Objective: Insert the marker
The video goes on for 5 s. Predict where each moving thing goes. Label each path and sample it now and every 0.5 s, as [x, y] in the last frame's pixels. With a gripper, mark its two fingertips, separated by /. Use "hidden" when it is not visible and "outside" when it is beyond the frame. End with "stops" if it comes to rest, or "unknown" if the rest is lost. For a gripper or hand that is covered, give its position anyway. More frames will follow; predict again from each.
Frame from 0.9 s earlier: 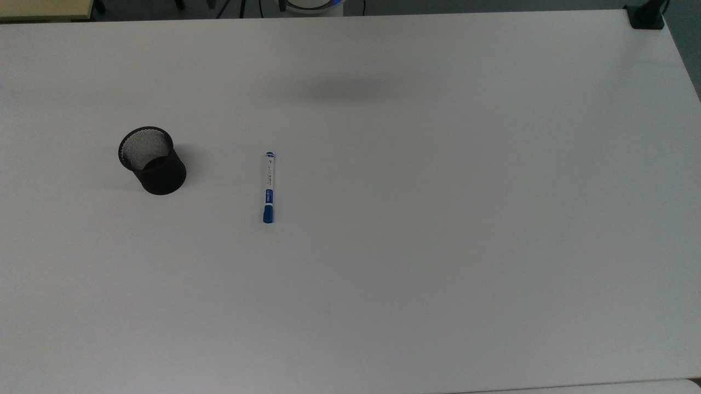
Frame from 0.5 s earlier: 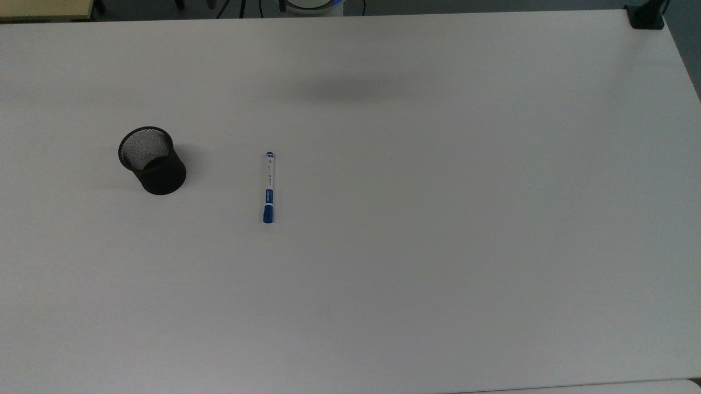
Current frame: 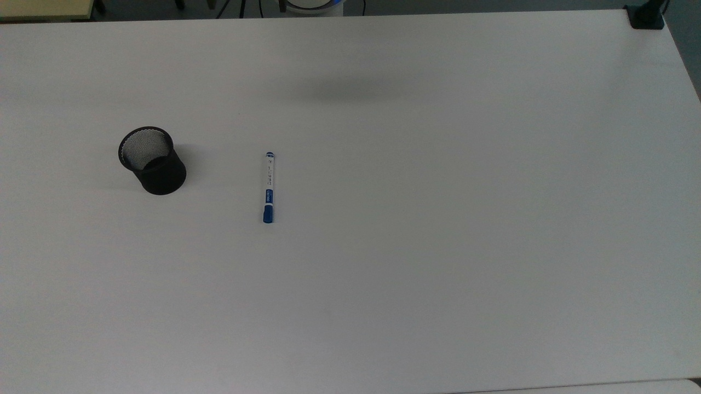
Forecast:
white marker with blue cap: [268, 187] [268, 187] [268, 187] [268, 187] [268, 187] [268, 187] [269, 187] [268, 187] [229, 163] [153, 115] [124, 125]
gripper: [215, 4]/[279, 6] [222, 16]/[285, 16] [227, 94]/[286, 93] [236, 158]/[291, 156] [237, 179]/[286, 176] [251, 207]/[289, 210] [259, 214]/[283, 217] [265, 215]/[274, 216] [231, 197]/[241, 199] [142, 130]/[154, 131] [109, 140]/[121, 141]

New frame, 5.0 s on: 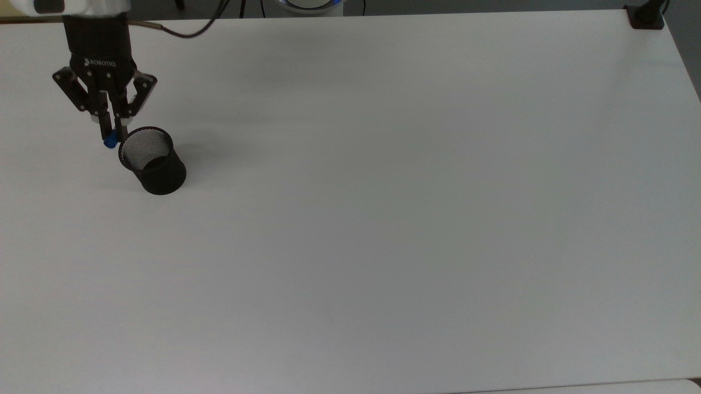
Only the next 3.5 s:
white marker with blue cap: [124, 125] [122, 158] [136, 165] [146, 161] stops
gripper: [109, 141]/[121, 142] [104, 174]/[115, 176] [118, 180]/[129, 182] [117, 177]/[142, 182] [95, 151]/[150, 163] [76, 78]/[130, 82] [116, 1]/outside [193, 7]/[253, 11]

